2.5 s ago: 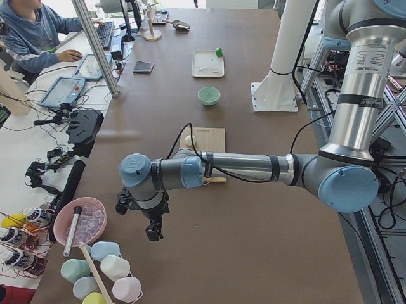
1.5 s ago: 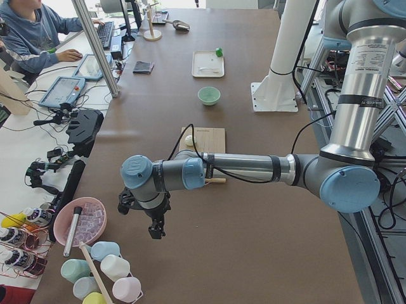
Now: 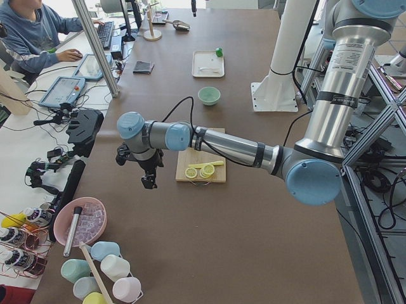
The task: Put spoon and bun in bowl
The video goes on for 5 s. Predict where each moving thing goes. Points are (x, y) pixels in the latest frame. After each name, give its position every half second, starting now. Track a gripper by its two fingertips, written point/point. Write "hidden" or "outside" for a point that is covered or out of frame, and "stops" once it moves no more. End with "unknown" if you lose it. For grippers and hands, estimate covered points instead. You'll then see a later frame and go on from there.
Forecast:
white spoon: (209, 69) (209, 69) (209, 69) (209, 69) (209, 70) (209, 71) (209, 71) (208, 72) (205, 80) (206, 87) (206, 90)
robot's left gripper: (154, 180)/(160, 161) (162, 151)/(165, 135) (167, 136)/(169, 122) (171, 134)/(173, 120) (171, 133)/(173, 120) (171, 132)/(173, 119) (171, 132)/(173, 119) (171, 134)/(172, 121) (170, 135)/(171, 122) stops
robot's right gripper: (193, 18)/(194, 13) (192, 31)/(194, 26) (194, 47)/(197, 41) (200, 67)/(203, 61) (205, 72)/(207, 68) (206, 69)/(206, 69) (204, 68)/(204, 68) (199, 73)/(200, 72) (196, 80)/(197, 80) (198, 84)/(199, 83) (201, 86)/(205, 85)

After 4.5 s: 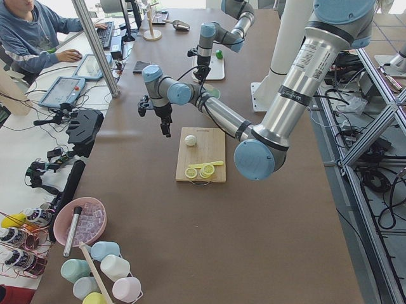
white bun: (190, 140) (190, 140) (190, 140) (190, 140) (190, 140) (192, 132) (197, 108) (200, 98) (202, 92) (203, 94) hidden
robot's left gripper: (169, 137)/(170, 124) (169, 136)/(170, 123) (173, 137)/(173, 124) (185, 141)/(185, 130) (192, 147)/(192, 135) (193, 139)/(193, 136) (198, 112)/(197, 109) (203, 96)/(202, 94) (206, 92)/(204, 87) (208, 96)/(203, 85) (194, 116)/(192, 103)
robot's right gripper: (198, 84)/(199, 83) (201, 86)/(205, 85) (198, 75)/(207, 71) (193, 68)/(201, 63) (193, 66)/(200, 61) (192, 65)/(199, 60) (190, 62)/(198, 57) (190, 62)/(198, 57) (191, 62)/(198, 57) (190, 61)/(197, 56) (186, 52)/(192, 47)

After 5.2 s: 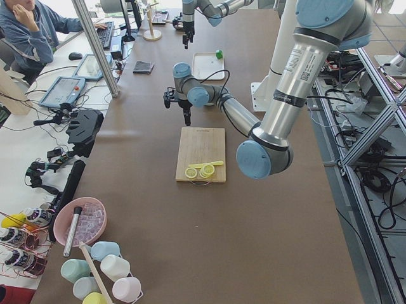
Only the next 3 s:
robot's left gripper: (187, 127)/(187, 114) (168, 159)/(173, 145) (168, 191)/(173, 173) (177, 210)/(181, 190) (176, 217)/(179, 195) (174, 220)/(179, 198) (175, 222)/(181, 200)
robot's right gripper: (184, 47)/(189, 41) (182, 28)/(186, 23) (191, 15)/(193, 10) (200, 9)/(200, 4) stops

